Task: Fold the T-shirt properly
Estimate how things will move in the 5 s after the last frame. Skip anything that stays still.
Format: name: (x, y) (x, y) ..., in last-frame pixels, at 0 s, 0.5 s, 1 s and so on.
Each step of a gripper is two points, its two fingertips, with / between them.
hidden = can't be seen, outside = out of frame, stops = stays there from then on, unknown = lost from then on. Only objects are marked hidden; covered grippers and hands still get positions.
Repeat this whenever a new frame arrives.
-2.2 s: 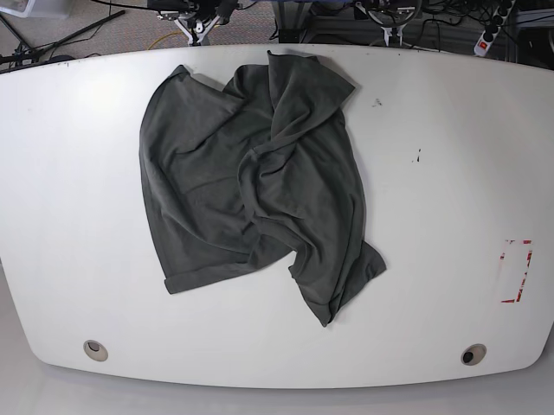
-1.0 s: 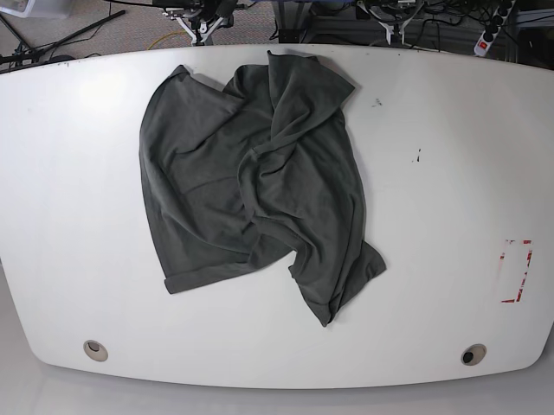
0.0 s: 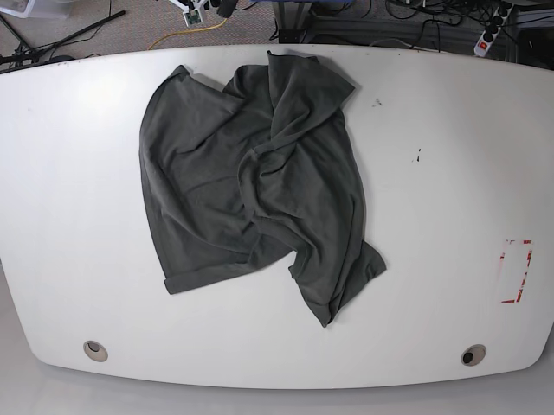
robot's left gripper: outside outside (461, 10)/(420, 7) (457, 27)/(414, 25) (440, 43)/(396, 40) (441, 54)/(398, 51) (446, 65)/(402, 63) (447, 79)/(404, 78) (452, 83)/(408, 83) (448, 88)/(403, 83) (448, 94)/(403, 89)
robot's right gripper: (214, 4)/(205, 6) outside outside (183, 44)/(172, 46) (189, 99)/(158, 107) (204, 153)/(173, 169) (203, 201)/(173, 214) (256, 198)/(229, 216) (260, 205)/(234, 219) (271, 196)/(246, 208) (268, 206)/(260, 209)

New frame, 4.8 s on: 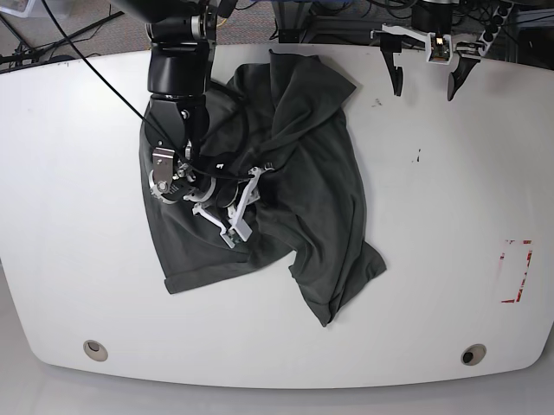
dark grey T-shirt: (260, 178) (260, 178) (258, 192) (249, 232) (247, 266) (248, 271) (249, 270) (249, 270) (256, 270) (284, 272) (312, 275)
robot's left gripper: (448, 93)/(403, 89) (448, 94)/(403, 90) (439, 105)/(394, 101) (418, 108)/(373, 101) (369, 134)/(325, 124) (321, 156)/(281, 142) (310, 165)/(271, 155) (286, 173)/(256, 164) (287, 168)/(285, 168) (387, 212)/(385, 212) (479, 262)/(478, 262)
robot's right gripper: (269, 201)/(259, 205) (264, 215)/(263, 215) (275, 268)/(275, 268) (291, 378)/(290, 379) outside outside outside outside outside outside outside

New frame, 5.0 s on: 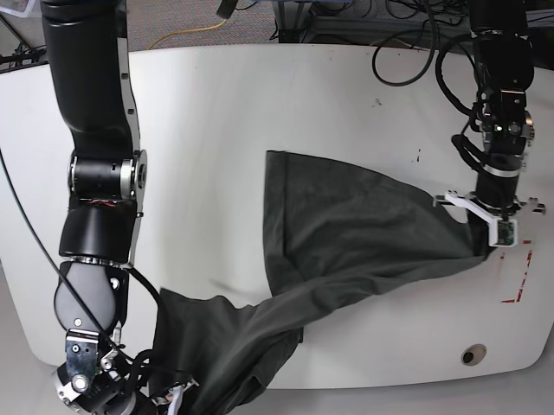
dark grey T-shirt: (312, 275) (359, 321) (340, 323) (306, 277) (299, 230) (306, 184) (310, 174) (314, 172) stops
robot's left gripper: (479, 262)/(478, 262) outside/(552, 331) (552, 329)/(551, 329) (496, 247)/(495, 247) (465, 157)/(464, 156) (488, 101)/(487, 101) (497, 94)/(488, 91) (504, 97)/(480, 88) (505, 97)/(480, 89) (505, 97)/(480, 89) (510, 125)/(485, 118)
robot's right gripper: outside outside outside (111, 336)/(110, 336) (107, 240)/(106, 240) (112, 163)/(111, 163) (142, 143)/(110, 152) (177, 181)/(144, 197) (191, 211)/(166, 228) (195, 221)/(172, 235) (175, 229)/(174, 230)

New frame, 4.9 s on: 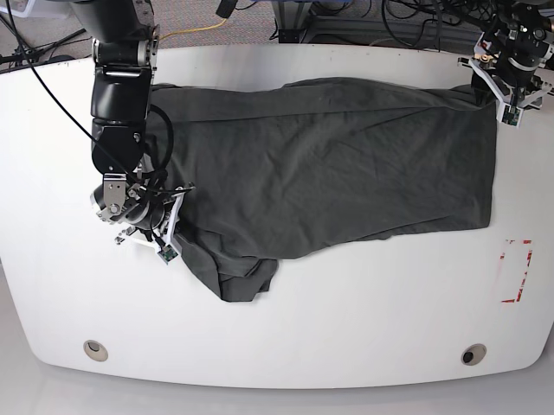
dark grey T-shirt: (315, 171) (314, 171) (314, 171) (314, 171) (314, 171) (314, 171) (315, 172) (318, 191) (325, 247) (349, 339) (330, 312)
robot's left gripper: (508, 116)/(483, 108) (530, 132)/(505, 127) (539, 191)/(509, 190) (527, 208)/(495, 210) (497, 206)/(466, 208) (481, 208)/(453, 207) (467, 204)/(464, 204) (489, 225)/(487, 224) (513, 275)/(510, 274) outside (551, 364)/(548, 364)
robot's right gripper: (177, 228)/(176, 229) (164, 235)/(163, 235) (165, 235)/(164, 236) (165, 235)/(164, 236) (165, 235)/(164, 235) (166, 235)/(164, 236) (169, 237)/(168, 238) (161, 276)/(159, 277) (139, 348)/(137, 349) outside (70, 405)/(69, 405)

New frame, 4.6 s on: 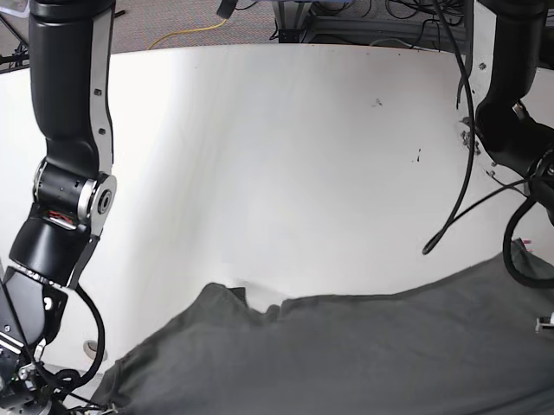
dark grey T-shirt: (355, 359) (323, 300) (291, 241) (281, 207) (286, 190) (294, 169) (301, 155) (303, 148) stops
robot's left gripper: outside (538, 341)/(534, 340) (481, 237)/(478, 236) (460, 170)/(458, 169) (467, 144)/(464, 143) (488, 129)/(486, 128) (505, 120)/(495, 117) (523, 120)/(496, 113) (508, 127)/(481, 118) (497, 116)/(472, 106) (497, 117)/(472, 107)
robot's right gripper: outside (75, 371)/(74, 371) (88, 263)/(87, 263) (109, 199)/(107, 199) (114, 163)/(113, 163) (119, 133)/(118, 134) (125, 114)/(123, 115) (132, 103)/(102, 112) (147, 132)/(118, 140) (194, 154)/(168, 162) (202, 171)/(175, 179)

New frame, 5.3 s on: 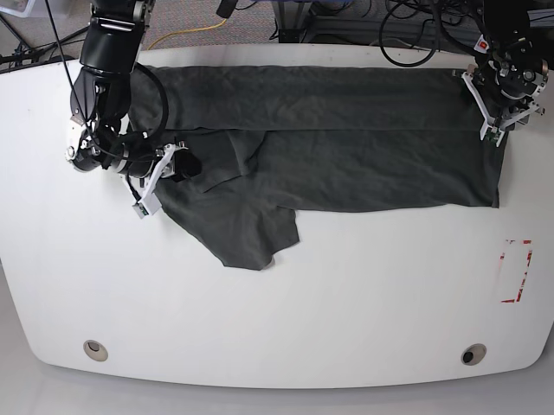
robot's left gripper: (497, 117)/(472, 107) (497, 117)/(472, 107) (497, 117)/(472, 107) (497, 117)/(472, 107) (497, 118)/(472, 107) (496, 118)/(472, 108) (499, 128)/(474, 117) (528, 157)/(501, 152) (518, 199)/(493, 195) (508, 205)/(479, 202) (503, 204)/(474, 200)
robot's right gripper: (196, 173)/(183, 177) (200, 175)/(198, 175) (197, 196)/(197, 196) (200, 210)/(194, 211) (180, 236)/(148, 245) (187, 243)/(162, 245) (217, 238)/(192, 241) (215, 234)/(212, 234) stops

